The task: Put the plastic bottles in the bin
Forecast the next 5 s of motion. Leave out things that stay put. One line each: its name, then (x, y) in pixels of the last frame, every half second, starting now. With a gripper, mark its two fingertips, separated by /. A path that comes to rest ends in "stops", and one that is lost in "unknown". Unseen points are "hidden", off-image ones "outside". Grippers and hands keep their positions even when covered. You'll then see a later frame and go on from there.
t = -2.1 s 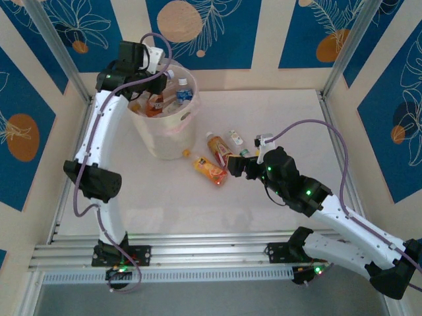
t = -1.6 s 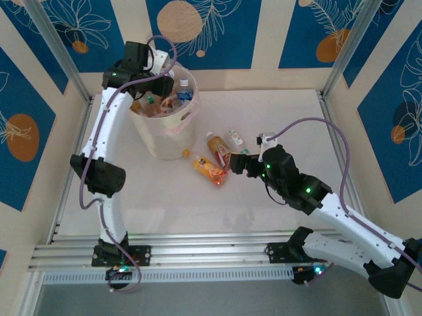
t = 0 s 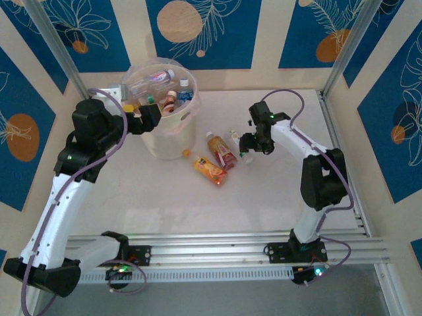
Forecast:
clear bottle with green cap: (239, 144) (239, 144) (241, 143) (242, 131) (243, 120) (239, 115) (231, 115) (228, 116) (228, 115) (215, 96) (178, 76)
robot's left gripper: (134, 107)/(158, 106) (135, 108)/(158, 106) (136, 107)/(159, 105) (138, 107)/(161, 104) (156, 108)/(177, 107) (201, 107)/(219, 110) (222, 108)/(236, 112) (224, 108)/(234, 110) (227, 108)/(235, 110) (220, 93)/(230, 98) (161, 54)/(175, 63)
robot's right gripper: (245, 149)/(261, 149) (241, 153)/(255, 151) (242, 155)/(254, 154) (243, 155)/(251, 154) (243, 139)/(252, 138) (238, 135)/(246, 134) (226, 134)/(233, 132) (223, 136)/(230, 133) (221, 137)/(228, 134) (216, 138)/(236, 129) (225, 137)/(248, 130)

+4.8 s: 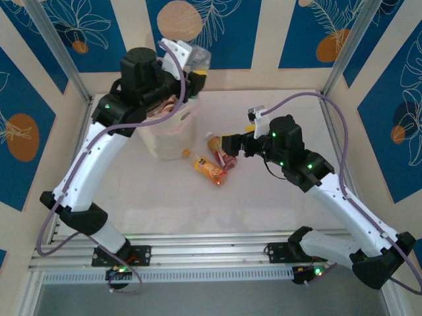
clear bottle with green cap: (196, 71) (150, 84) (154, 89) (157, 95) (157, 97) (157, 98) (156, 101) (156, 102) (158, 101) stops
robot's left gripper: (190, 64)/(203, 73) (149, 62)/(162, 71) (157, 79)/(167, 88) (153, 72)/(169, 87) (159, 71)/(168, 77) (171, 78)/(175, 80) (168, 77)/(177, 83) (149, 66)/(168, 75) (131, 96)/(159, 100) (124, 110)/(151, 109) (126, 111)/(153, 109)
robot's right gripper: (223, 137)/(245, 129) (226, 138)/(249, 133) (227, 139)/(250, 135) (227, 139)/(251, 135) (227, 139)/(251, 135) (229, 139)/(253, 136) (229, 140)/(253, 136) (226, 147)/(250, 145) (222, 152)/(244, 151) (216, 157)/(236, 154) (221, 158)/(235, 156)

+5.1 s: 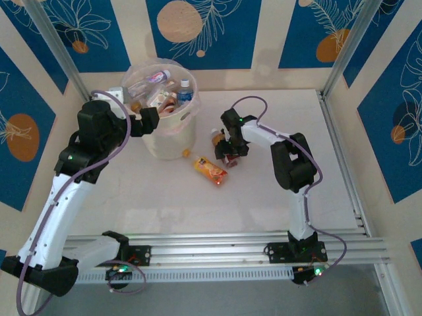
red and gold labelled bottle: (224, 148) (231, 140) (234, 125) (228, 125) (224, 125) (217, 116) (183, 81) (163, 68) (167, 75) (174, 82) (176, 84)
robot's left gripper: (126, 111)/(153, 109) (130, 108)/(156, 107) (162, 104)/(184, 104) (207, 98)/(221, 101) (217, 101)/(225, 103) (216, 97)/(219, 97) (160, 57)/(164, 56) (137, 46)/(140, 44) (151, 55)/(154, 53) (163, 61)/(167, 60) (163, 64)/(172, 61)
robot's right gripper: (221, 157)/(235, 156) (227, 150)/(242, 148) (229, 138)/(244, 135) (220, 140)/(234, 134) (218, 140)/(232, 134) (212, 140)/(234, 130) (216, 138)/(239, 129) (219, 140)/(242, 131) stops

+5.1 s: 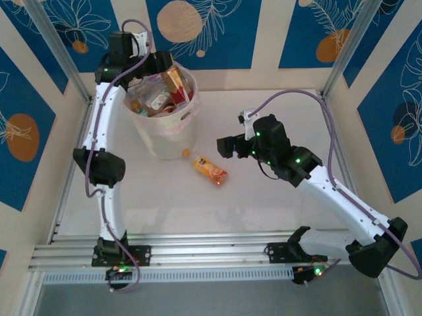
orange juice bottle: (206, 168) (206, 168) (206, 168) (207, 168) (207, 170) (208, 171) (208, 171) (208, 170) (209, 169) (216, 162) (219, 148)
robot's left gripper: (161, 63)/(172, 60) (155, 58)/(169, 55) (163, 57)/(173, 55) (166, 64)/(174, 64) (168, 68)/(176, 68) (160, 63)/(175, 62) (128, 73)/(153, 72) (112, 99)/(138, 95) (114, 101)/(139, 97) (119, 101)/(143, 97) (169, 104)/(188, 106)
robot's right gripper: (221, 140)/(245, 132) (218, 141)/(242, 133) (219, 140)/(243, 133) (221, 141)/(245, 136) (221, 142)/(246, 137) (211, 163)/(232, 155) (209, 177)/(227, 166) (208, 181)/(225, 170) (213, 181)/(224, 174) (221, 172)/(231, 167) (226, 149)/(238, 144)

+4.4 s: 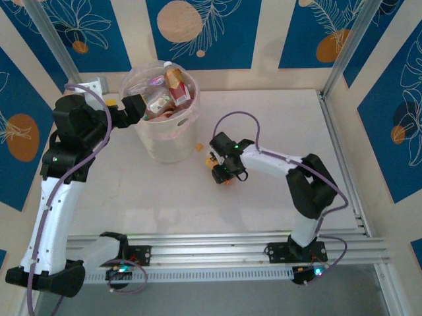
orange juice bottle: (216, 165) (218, 151) (221, 138) (217, 124) (190, 108) (163, 92) (141, 82) (143, 94) (145, 102) (150, 104) (150, 107)
robot's left gripper: (116, 101)/(141, 97) (153, 103)/(174, 103) (201, 101)/(214, 104) (208, 97)/(216, 99) (209, 94)/(212, 95) (157, 64)/(161, 63) (109, 56)/(112, 54) (116, 69)/(120, 67) (127, 77)/(131, 75) (145, 76)/(149, 77) (143, 87)/(149, 89)
robot's right gripper: (219, 178)/(229, 172) (226, 153)/(238, 148) (220, 144)/(231, 139) (216, 145)/(227, 140) (207, 147)/(228, 136) (215, 143)/(237, 133) (219, 144)/(242, 135) stops

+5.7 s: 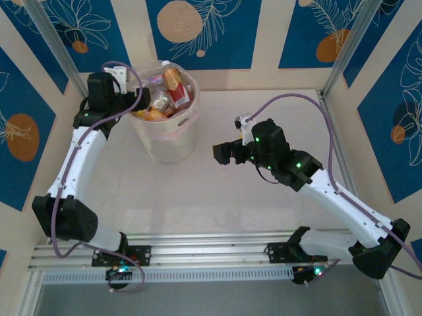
robot's left gripper: (124, 92)/(146, 92) (121, 83)/(146, 81) (109, 85)/(127, 80) (119, 94)/(127, 91) (122, 91)/(129, 88) (111, 95)/(130, 88) (80, 130)/(107, 117) (92, 170)/(116, 157) (105, 171)/(129, 165) (114, 169)/(138, 167) (119, 158)/(142, 158)
robot's right gripper: (216, 146)/(239, 138) (216, 146)/(239, 137) (219, 144)/(243, 136) (221, 144)/(245, 137) (221, 144)/(246, 137) (223, 144)/(247, 137) (249, 147)/(276, 144) (268, 158)/(294, 159) (277, 161)/(301, 163) (272, 157)/(294, 158) (272, 150)/(294, 150)

